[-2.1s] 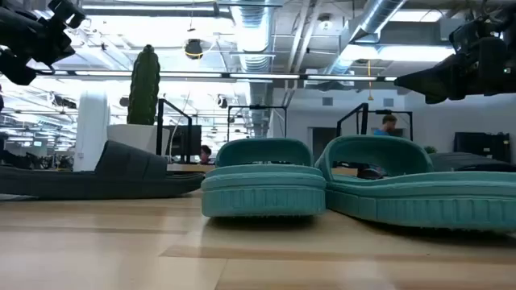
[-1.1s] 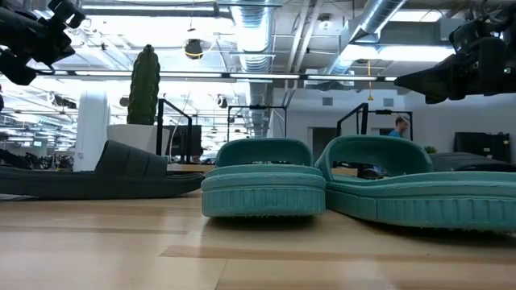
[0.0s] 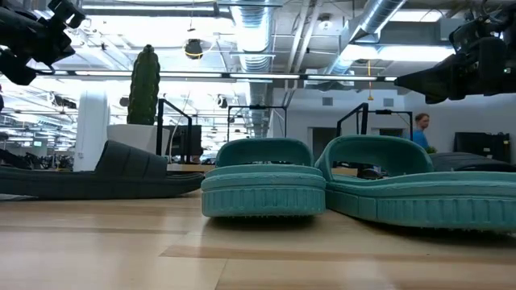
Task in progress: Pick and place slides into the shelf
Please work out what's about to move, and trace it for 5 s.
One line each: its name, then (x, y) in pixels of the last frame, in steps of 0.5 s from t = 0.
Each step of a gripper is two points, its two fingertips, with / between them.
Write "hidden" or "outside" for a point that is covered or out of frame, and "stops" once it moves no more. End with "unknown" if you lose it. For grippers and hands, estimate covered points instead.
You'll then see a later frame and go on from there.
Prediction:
robot's left gripper: (76, 50)/(76, 50) (76, 50)/(76, 50) (74, 55)/(74, 55) (72, 61)/(72, 61) (118, 42)/(118, 42) (51, 70)/(51, 70) (13, 100)/(13, 100) outside outside outside outside

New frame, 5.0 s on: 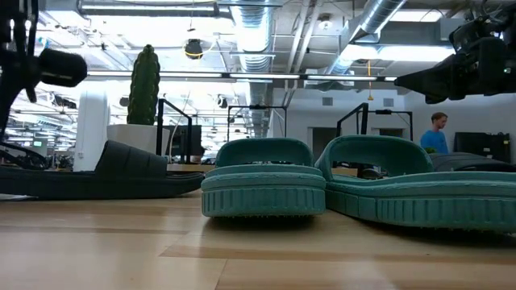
black slide sandal: (98, 176) (97, 175) (93, 173) (93, 173) (94, 173) (105, 163) (131, 126) (157, 89) (183, 68) (203, 74) (203, 83)
robot's left gripper: outside outside outside outside outside outside (4, 119)/(4, 119) (75, 86)/(75, 86) (168, 39)/(168, 39) (197, 63)/(197, 63) (197, 75)/(197, 75)

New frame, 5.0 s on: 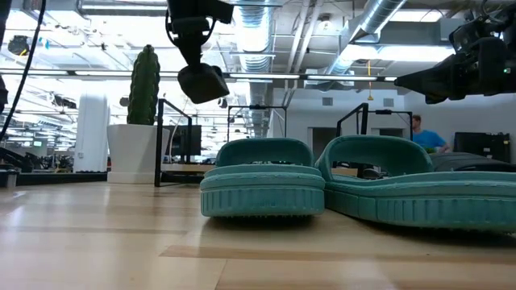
black slide sandal: (203, 83) (218, 113) (205, 120) (209, 118) (216, 115) (211, 114) (200, 115) (197, 124) (194, 134) (191, 144) (190, 147)
robot's left gripper: (197, 75)/(197, 75) (208, 110)/(208, 110) (194, 116)/(194, 116) (194, 115)/(194, 115) (206, 113)/(206, 113) (190, 104)/(190, 104) (184, 112)/(184, 112) (186, 129)/(186, 129) (183, 132)/(183, 132) (181, 142)/(181, 142) (181, 145)/(181, 145)

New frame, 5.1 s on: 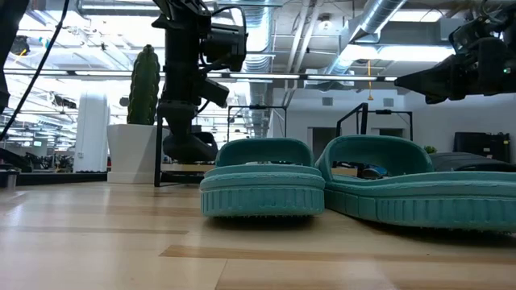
robot's left gripper: (181, 144)/(181, 144) (180, 144)/(180, 145) (179, 145)/(178, 146) (178, 145)/(178, 147) (171, 144)/(169, 148) (162, 127)/(157, 128) (199, 9)/outside outside outside outside outside
robot's right gripper: (396, 81)/(396, 81) (396, 81)/(396, 81) (396, 81)/(396, 81) (396, 81)/(396, 81) (396, 81)/(396, 81) (396, 81)/(396, 81) (396, 81)/(396, 81) (396, 81)/(396, 81) (396, 81)/(396, 81) (401, 48)/(401, 48) (408, 29)/(408, 29)

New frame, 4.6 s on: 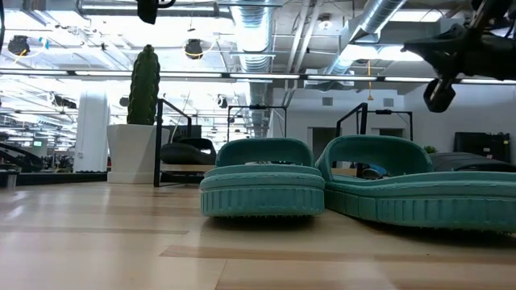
black slide sandal: (479, 176) (479, 176) (479, 176) (479, 176) (479, 176) (479, 176) (479, 176) (468, 175) (475, 175) (481, 176) (481, 176)
robot's right gripper: (403, 44)/(403, 44) outside outside (430, 60)/(430, 60) (496, 116)/(496, 116) (509, 136)/(509, 136) outside (490, 164)/(490, 164) (443, 161)/(443, 161) (468, 115)/(468, 115) (474, 142)/(474, 142)

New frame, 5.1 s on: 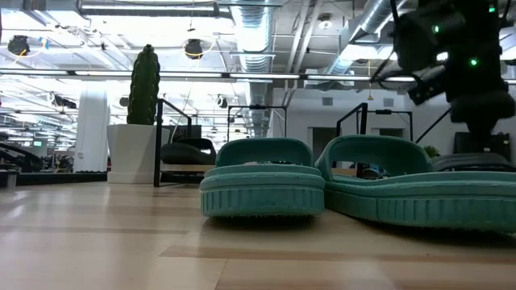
black slide sandal: (481, 176) (481, 176) (481, 176) (482, 176) (482, 176) (465, 178) (451, 180) (443, 181) stops
teal slide sandal: (263, 179) (263, 179) (263, 179) (263, 179) (260, 179) (247, 182) (239, 183) stops
teal slide sandal: (418, 187) (418, 187) (418, 187) (418, 187) (413, 186) (388, 184) (373, 182) stops
robot's right gripper: (481, 149)/(481, 149) outside (493, 144)/(493, 144) (483, 163)/(483, 163) (509, 158)/(509, 158) (460, 153)/(460, 153) (441, 140)/(441, 140) (398, 136)/(398, 136) (418, 78)/(418, 78) (473, 120)/(476, 121) (477, 175)/(485, 166)

